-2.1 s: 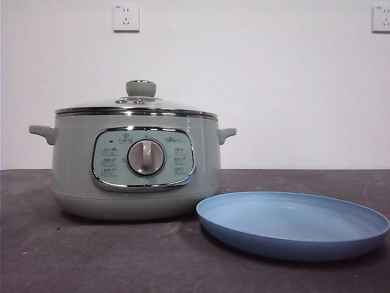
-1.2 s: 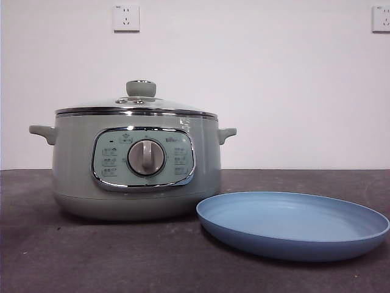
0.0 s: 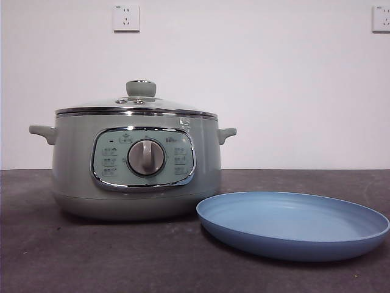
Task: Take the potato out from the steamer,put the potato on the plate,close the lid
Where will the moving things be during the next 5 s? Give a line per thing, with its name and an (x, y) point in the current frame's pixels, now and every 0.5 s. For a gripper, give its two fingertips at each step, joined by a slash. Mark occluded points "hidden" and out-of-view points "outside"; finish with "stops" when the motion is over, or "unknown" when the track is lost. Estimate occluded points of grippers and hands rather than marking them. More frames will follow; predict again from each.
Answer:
glass lid with knob: (136, 101) (136, 101) (136, 101) (136, 101) (137, 101) (136, 90) (111, 49) (61, 1) hidden hidden hidden
left gripper: outside (18, 8)/(19, 4) (90, 34)/(105, 24) (126, 77)/(164, 63) (129, 93)/(162, 86) (128, 80)/(153, 77) (124, 55)/(150, 53) outside outside outside outside
right gripper: outside outside outside outside outside outside (346, 24)/(350, 28) (243, 33)/(252, 43) (134, 44)/(182, 80) (109, 105)/(158, 119) (111, 131)/(153, 139)

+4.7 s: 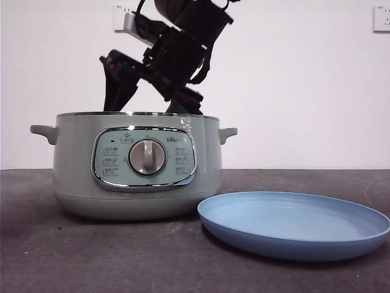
glass lid with knob: hidden hidden hidden hidden hidden hidden hidden hidden (66, 5) (96, 35) (130, 79)
brown potato: hidden hidden hidden (200, 21) (248, 73) (282, 155) (299, 198) (299, 208) stops
left gripper: outside outside outside outside outside outside outside outside outside (85, 14)/(117, 10) (121, 65)/(147, 62)
right gripper: (104, 124)/(152, 136) (117, 136)/(153, 143) (123, 132)/(155, 137) (168, 30)/(210, 36) (223, 59)/(267, 59) (255, 141)/(294, 138) (272, 184)/(310, 179) (271, 194)/(311, 192) (265, 184)/(320, 187) (266, 100)/(322, 118) (344, 17)/(349, 34)

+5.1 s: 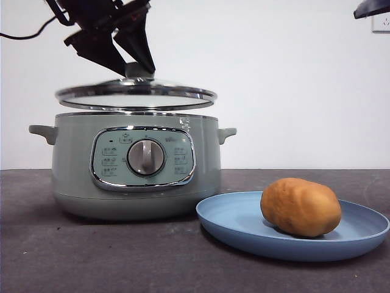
glass lid with knob: (136, 88) (137, 97) (138, 101) stops
left gripper: (128, 75)/(153, 73) (129, 89)/(154, 86) (131, 92)/(156, 89) (117, 65)/(155, 52) outside outside outside outside outside outside outside
right gripper: (360, 0)/(355, 16) (361, 0)/(356, 23) (361, 0)/(357, 23) (362, 0)/(358, 35) (361, 0)/(356, 57) (347, 28)/(353, 48) (347, 36)/(351, 43) stops

